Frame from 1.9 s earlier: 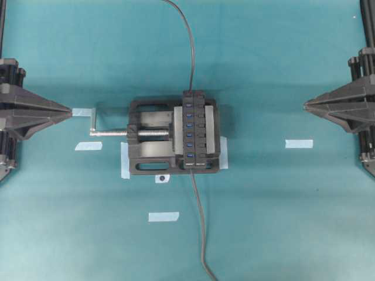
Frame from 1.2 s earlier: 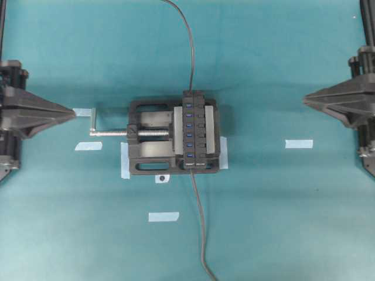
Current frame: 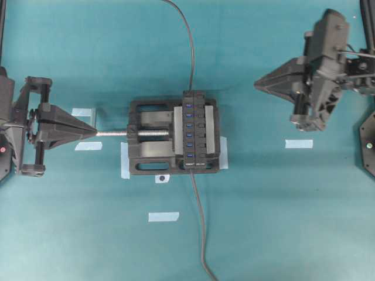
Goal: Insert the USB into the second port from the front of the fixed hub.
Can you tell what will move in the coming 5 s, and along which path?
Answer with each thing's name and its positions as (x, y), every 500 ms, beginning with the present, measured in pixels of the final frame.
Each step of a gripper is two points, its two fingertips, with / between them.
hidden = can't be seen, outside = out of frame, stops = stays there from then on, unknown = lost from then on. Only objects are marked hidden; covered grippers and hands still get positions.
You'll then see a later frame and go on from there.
robot's left gripper: (95, 128)/(95, 129) (103, 131)/(103, 133) (109, 133)/(109, 135) (116, 135)/(116, 136) (126, 136)/(126, 138) stops
robot's right gripper: (258, 86)/(258, 85) (238, 86)/(238, 86) (220, 89)/(221, 89) (209, 90)/(209, 90) (202, 89)/(202, 88) (200, 89)/(200, 89) (195, 90)/(196, 86) (194, 107)/(197, 72) (189, 107)/(194, 74) (186, 106)/(191, 73) (187, 102)/(190, 78)

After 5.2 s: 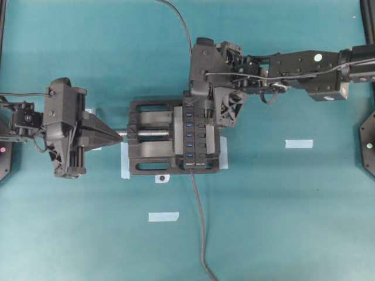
black USB plug with cable: (189, 94) (189, 94) (188, 94) (187, 94) (188, 89) (189, 95) (188, 107) (188, 119) (188, 131) (189, 137) (189, 138)
robot's right gripper: (187, 101)/(189, 82) (187, 98)/(188, 88) (187, 94)/(188, 92) (187, 94)/(188, 91) (189, 89)/(189, 86) (189, 90)/(189, 87) (187, 110)/(188, 107) (186, 119)/(187, 116) (187, 131)/(187, 128) (188, 137)/(188, 134) (189, 139)/(189, 137)

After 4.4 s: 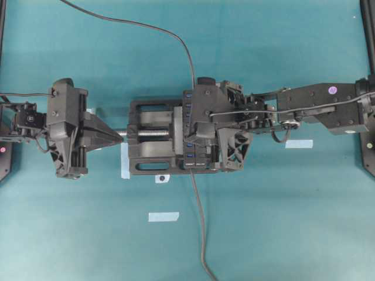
robot's right gripper: (188, 136)/(188, 134) (189, 139)/(189, 136) (190, 140)/(190, 138) (190, 141)/(190, 138) (192, 143)/(192, 140) (191, 143)/(191, 141) (194, 144)/(194, 141) (196, 145)/(196, 143) (197, 146)/(197, 143) (196, 146)/(196, 143) (196, 151)/(197, 137)

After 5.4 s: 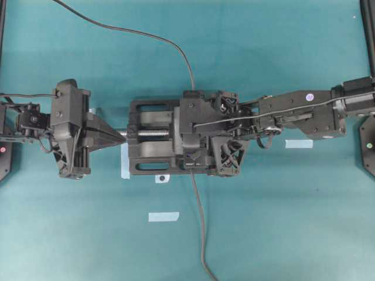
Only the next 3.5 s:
robot's right gripper: (194, 159)/(195, 128) (195, 155)/(196, 123) (207, 150)/(208, 117) (218, 149)/(219, 115) stops

